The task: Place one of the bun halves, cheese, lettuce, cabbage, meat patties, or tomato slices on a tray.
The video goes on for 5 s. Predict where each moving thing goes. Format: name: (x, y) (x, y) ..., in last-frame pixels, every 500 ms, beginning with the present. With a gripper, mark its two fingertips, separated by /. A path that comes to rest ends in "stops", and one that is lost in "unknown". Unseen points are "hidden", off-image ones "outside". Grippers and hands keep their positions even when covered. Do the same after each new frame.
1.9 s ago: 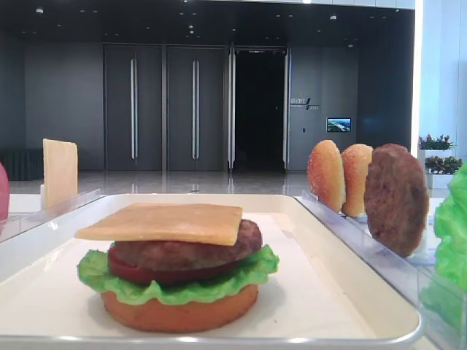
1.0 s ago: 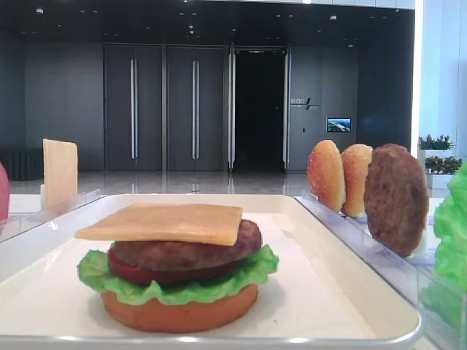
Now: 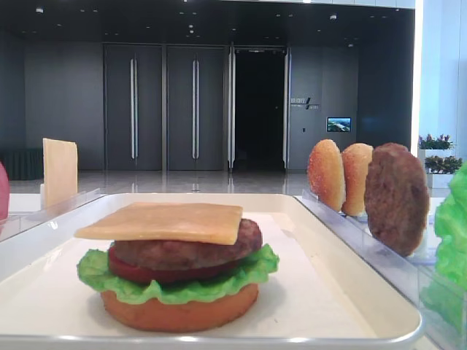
robot's right gripper: outside outside (460, 110)/outside (356, 107)/(400, 105) (278, 87)/(322, 88) (293, 113)/(339, 114) (282, 111)/(326, 114) (282, 122)/(326, 123) (295, 142)/(338, 140) (291, 152)/(333, 151) (293, 154)/(335, 153)

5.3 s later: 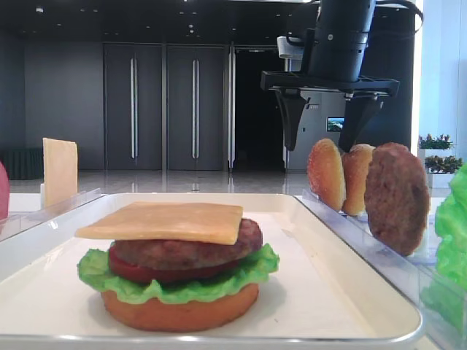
sesame top bun: (326, 176) (326, 176) (326, 176) (326, 176) (327, 176) (327, 173) (332, 142) (354, 83) (370, 52) (373, 32) (380, 22)
robot's right gripper: (296, 153)/(338, 154) (295, 153)/(338, 154) (294, 153)/(337, 155) (298, 162)/(337, 162) (316, 162)/(334, 160) (317, 163)/(335, 161) (315, 125)/(332, 123) (338, 59)/(355, 58) (351, 33)/(369, 32) outside outside

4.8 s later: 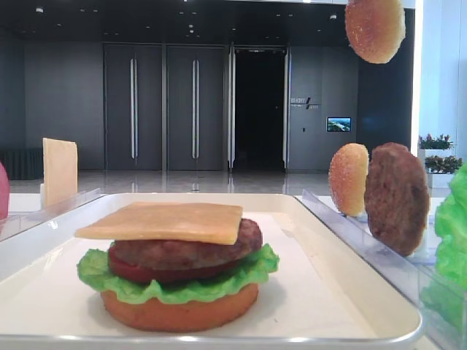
sesame top bun: (375, 22) (385, 21) (444, 3) hidden hidden hidden hidden hidden (207, 18) (175, 55) (168, 85)
robot's right gripper: outside outside outside outside outside outside outside outside outside outside/(189, 24) (173, 46)/(193, 77)

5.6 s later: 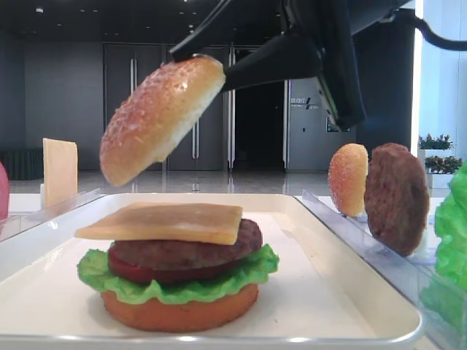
sesame top bun: (161, 119) (156, 117) (151, 114) (152, 116) (155, 121) (159, 126) (161, 129) (162, 131) (160, 132) (149, 147) (151, 158)
robot's right gripper: (164, 64)/(182, 94) (157, 59)/(174, 91) (156, 58)/(173, 89) (156, 57)/(173, 89) (159, 63)/(176, 94) (161, 67)/(178, 97) (165, 75)/(182, 104) (164, 75)/(181, 103) (164, 78)/(181, 107) (154, 90)/(170, 118) (157, 105)/(174, 132)

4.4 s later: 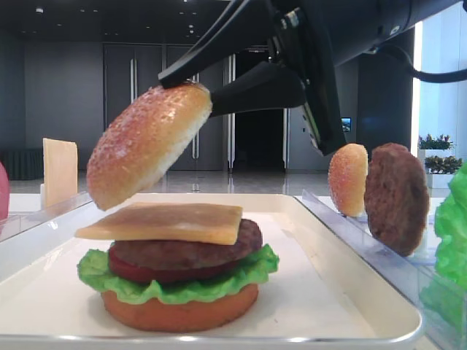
sesame top bun: (148, 144) (151, 158) (152, 162) (153, 167) (156, 173) (166, 183) (177, 194) (179, 197) stops
robot's right gripper: (154, 89)/(170, 118) (156, 103)/(173, 131) (159, 108)/(175, 135) (160, 113)/(177, 140) (164, 121)/(186, 154) (174, 139)/(207, 181) (173, 141)/(225, 201) (211, 100)/(265, 152) (295, 42)/(350, 85) outside outside

